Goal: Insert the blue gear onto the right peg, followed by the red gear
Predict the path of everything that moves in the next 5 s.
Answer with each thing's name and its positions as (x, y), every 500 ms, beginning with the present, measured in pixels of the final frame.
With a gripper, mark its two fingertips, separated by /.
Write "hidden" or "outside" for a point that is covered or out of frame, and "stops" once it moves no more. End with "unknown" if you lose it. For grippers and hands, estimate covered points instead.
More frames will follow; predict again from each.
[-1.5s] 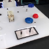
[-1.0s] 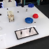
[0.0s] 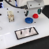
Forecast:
blue gear: (29, 20) (29, 20) (29, 20) (29, 20) (30, 20) (30, 20) (32, 18) (34, 17) (34, 20) (33, 24) (32, 27)
robot gripper: (27, 16)/(39, 14) (27, 18)/(38, 16) (26, 20)/(37, 18) (26, 22)/(37, 20) (26, 22)/(36, 20) (26, 21)/(35, 20) (28, 19)/(36, 18) (30, 18)/(39, 17) (29, 22)/(38, 20) (28, 26)/(37, 24) (27, 28)/(37, 27)

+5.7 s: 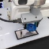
blue gear: (31, 27) (31, 27) (31, 27) (31, 27) (31, 26) (31, 27) (31, 27) (31, 26) (31, 27) (31, 27) (33, 26)
robot gripper: (26, 29)/(36, 27) (26, 29)/(36, 27) (26, 29)/(36, 27) (26, 29)/(36, 27) (26, 27)/(36, 25) (26, 29)/(36, 27) (26, 28)/(36, 27) (26, 28)/(36, 26) (26, 28)/(36, 27) (26, 29)/(36, 27) (28, 28)/(38, 26)

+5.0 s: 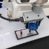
blue gear: (33, 26) (32, 27) (32, 27) (32, 27) (32, 27) (31, 29) (30, 30) (30, 31) stops
robot gripper: (28, 28)/(38, 26) (27, 28)/(37, 27) (27, 29)/(37, 27) (27, 28)/(37, 27) (27, 29)/(36, 27) (26, 30)/(35, 29) (26, 32)/(35, 30) (26, 32)/(35, 30) (25, 28)/(39, 25) (28, 22)/(41, 20) (31, 18)/(43, 16)

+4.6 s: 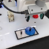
red gear: (36, 16) (36, 16) (36, 16) (36, 16) (36, 16) (37, 15) (37, 14) (39, 11) (39, 10) (39, 13) (39, 16)
robot gripper: (28, 21)/(41, 19) (32, 18)/(43, 15) (34, 16)/(44, 14) (33, 17)/(43, 15) (32, 18)/(41, 16) (33, 17)/(41, 16) (35, 16)/(40, 15) (36, 13)/(41, 12) (36, 12)/(42, 11) (36, 15)/(42, 13) (35, 18)/(42, 16)

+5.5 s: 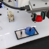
red gear: (39, 19) (36, 24) (35, 26) (33, 27) (32, 28) (32, 27) (32, 27) (32, 27) (32, 28) (33, 26) (32, 27)
robot gripper: (35, 21)/(43, 20) (33, 26)/(40, 25) (31, 28)/(39, 27) (30, 29)/(37, 28) (29, 30)/(36, 29) (29, 29)/(36, 28) (28, 29)/(36, 28) (28, 29)/(35, 28) (28, 30)/(35, 28) (29, 28)/(36, 27) (28, 29)/(36, 28)

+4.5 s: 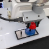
red gear: (33, 26) (32, 27) (32, 27) (32, 28) (32, 27) (32, 27) (32, 28) (32, 27) (32, 27) (31, 28) (31, 30)
robot gripper: (29, 28)/(36, 27) (28, 29)/(36, 28) (28, 29)/(35, 28) (28, 30)/(35, 29) (28, 29)/(35, 28) (28, 29)/(36, 28) (28, 30)/(35, 29) (28, 30)/(35, 28) (28, 29)/(36, 28) (28, 30)/(35, 29) (27, 32)/(34, 31)

